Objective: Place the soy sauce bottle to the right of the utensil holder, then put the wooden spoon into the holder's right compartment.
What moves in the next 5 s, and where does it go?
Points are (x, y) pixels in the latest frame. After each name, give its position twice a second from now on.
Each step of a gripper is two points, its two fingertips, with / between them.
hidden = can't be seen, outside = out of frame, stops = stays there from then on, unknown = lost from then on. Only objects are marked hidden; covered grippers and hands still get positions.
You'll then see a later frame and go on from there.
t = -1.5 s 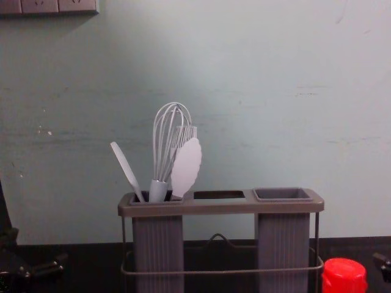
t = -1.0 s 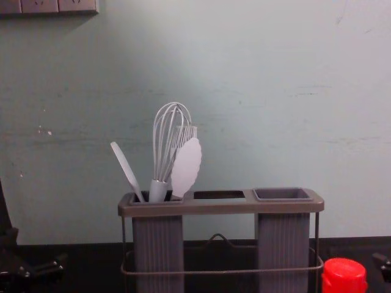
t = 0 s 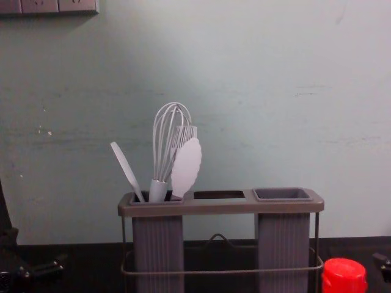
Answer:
soy sauce bottle with red cap: (344, 278) (344, 278) (344, 278) (344, 278) (344, 278) (344, 278) (344, 278) (344, 278) (348, 277) (359, 273) (369, 269)
right gripper: (376, 258)/(390, 232) outside outside outside outside outside outside (313, 292)/(356, 253) (306, 286)/(347, 249) (321, 271)/(353, 242) (336, 256)/(359, 236)

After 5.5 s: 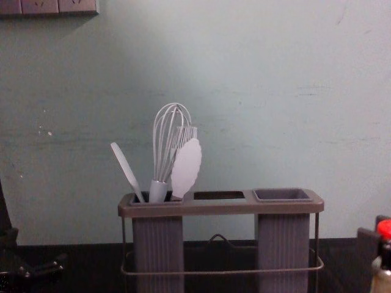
soy sauce bottle with red cap: (383, 262) (386, 278) (380, 256) (371, 249) (353, 247) (351, 250) (347, 249) stops
right gripper: (360, 238)/(379, 223) (381, 212)/(390, 205) (371, 205)/(390, 197) (354, 200)/(372, 194) (335, 197)/(353, 191) (334, 201)/(351, 196) (332, 190)/(361, 183) (344, 174)/(387, 158) (305, 212)/(355, 191) (270, 247)/(327, 222) (254, 266)/(312, 241)

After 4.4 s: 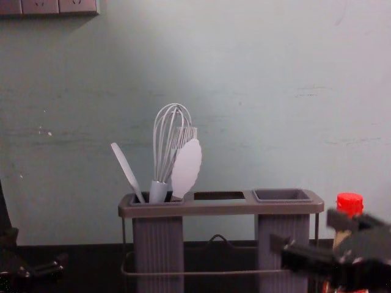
right gripper: (274, 243)/(330, 218) (257, 262)/(315, 238) (241, 281)/(300, 257) (235, 289)/(294, 265) (229, 292)/(286, 287) outside outside outside outside outside outside

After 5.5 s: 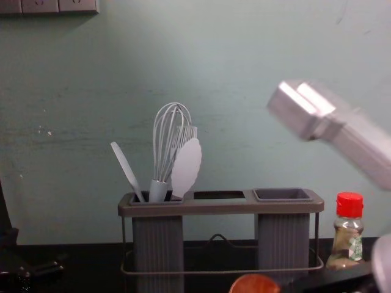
wooden spoon: (255, 285) (288, 259) (342, 217) (369, 150) (370, 143) (370, 143) (360, 156) (333, 140) (302, 118) (271, 95) (268, 118)
right gripper: (225, 292)/(272, 292) (249, 280)/(304, 244) (290, 206)/(351, 175) (323, 147)/(390, 122) (324, 141)/(390, 115) (324, 141)/(390, 115) (306, 124)/(377, 92) (282, 103)/(348, 73) (257, 81)/(316, 54) (233, 59)/(284, 36) (235, 80)/(286, 61)

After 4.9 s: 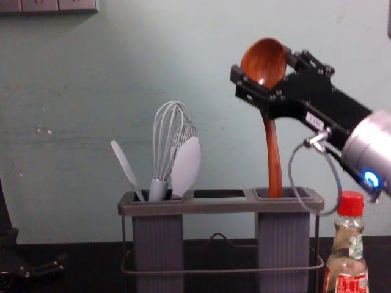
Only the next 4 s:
wooden spoon: (268, 111) (271, 145) (273, 165) (273, 188) (296, 194) stops
right gripper: (235, 73)/(285, 54) (239, 107)/(289, 89) (243, 126)/(293, 108) (244, 129)/(293, 109) (255, 109)/(309, 88) (339, 63)/(390, 40) (356, 118)/(390, 97) (372, 174)/(390, 154) (389, 230)/(390, 211)

